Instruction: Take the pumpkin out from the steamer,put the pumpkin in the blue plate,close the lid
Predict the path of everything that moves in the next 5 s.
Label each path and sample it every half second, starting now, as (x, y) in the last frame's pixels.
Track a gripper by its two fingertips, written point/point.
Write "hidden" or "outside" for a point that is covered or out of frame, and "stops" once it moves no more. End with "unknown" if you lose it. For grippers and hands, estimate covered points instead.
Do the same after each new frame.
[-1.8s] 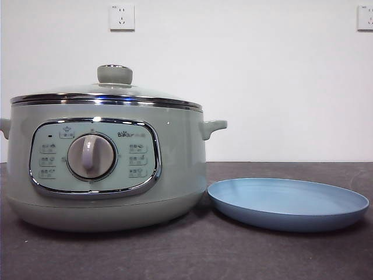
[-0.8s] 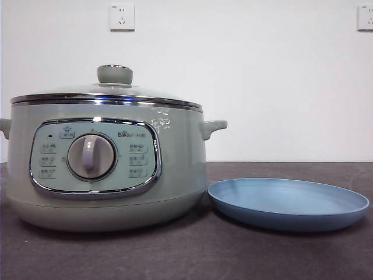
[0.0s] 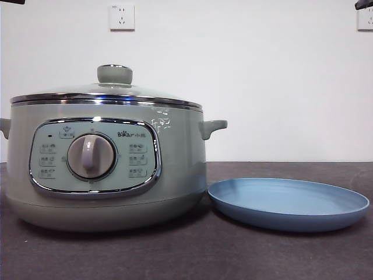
glass steamer lid: (108, 93) (108, 93) (108, 93) (108, 93) (108, 93) (108, 93) (109, 92) (110, 72) (82, 21) hidden hidden
left gripper: (24, 2)/(35, 0) (22, 18)/(43, 0) (56, 19)/(88, 0) (101, 64)/(137, 47) (102, 82)/(139, 68) (103, 83)/(131, 75) (104, 82)/(130, 77) (102, 56)/(130, 53) outside outside outside
right gripper: (347, 0)/(356, 7) (352, 0)/(364, 17) (354, 0)/(366, 25) (355, 0)/(368, 29) (356, 0)/(369, 30) (356, 0)/(369, 30) (356, 0)/(369, 30) (347, 0)/(362, 32) (296, 0)/(321, 36) (204, 3)/(242, 52) (105, 72)/(156, 91)

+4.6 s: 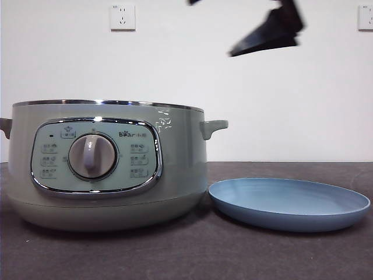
glass steamer lid: hidden hidden (35, 0) (24, 0) (38, 1) (50, 2) (59, 2) (61, 4) (72, 16) (94, 53) (98, 72)
orange pumpkin: hidden hidden hidden (146, 66) (266, 5) (280, 85) (290, 153) (292, 185) (294, 188) stops
left gripper: outside outside outside outside outside outside outside outside outside (89, 31)/(116, 30) (92, 53)/(120, 51)
right gripper: (190, 3)/(230, 54) (93, 84)/(145, 97) (89, 145)/(148, 148) (119, 64)/(169, 64) (240, 0)/(291, 0) (253, 80)/(305, 78) (261, 149)/(313, 144) (259, 176)/(311, 173) (260, 115)/(313, 123) (279, 13)/(326, 32) (286, 0)/(330, 20)

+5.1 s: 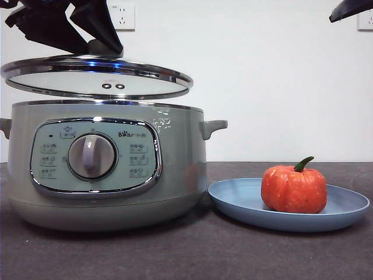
glass steamer lid: (99, 73) (103, 74) (116, 86) (118, 93) (114, 93) (109, 93) stops
left gripper: (93, 55)/(121, 52) (96, 57)/(125, 52) (109, 74)/(137, 67) (112, 82)/(139, 75) (108, 82)/(135, 76) (105, 82)/(132, 76) (103, 82)/(131, 76) (101, 81)/(130, 77) (94, 83)/(131, 78) (83, 55)/(124, 48) (73, 19)/(114, 8)
right gripper: (286, 0)/(330, 20) (286, 0)/(330, 20) (286, 0)/(330, 20) (286, 0)/(330, 20) (286, 0)/(330, 20) (286, 0)/(330, 20) (286, 0)/(330, 20) (286, 0)/(330, 20) (286, 0)/(330, 20) (285, 0)/(329, 20) (283, 0)/(324, 13)

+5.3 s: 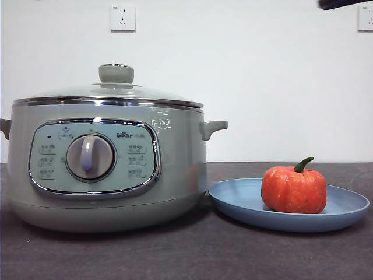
left gripper: outside (0, 38)/(2, 19) (0, 49)/(3, 31) outside outside outside outside outside outside outside outside

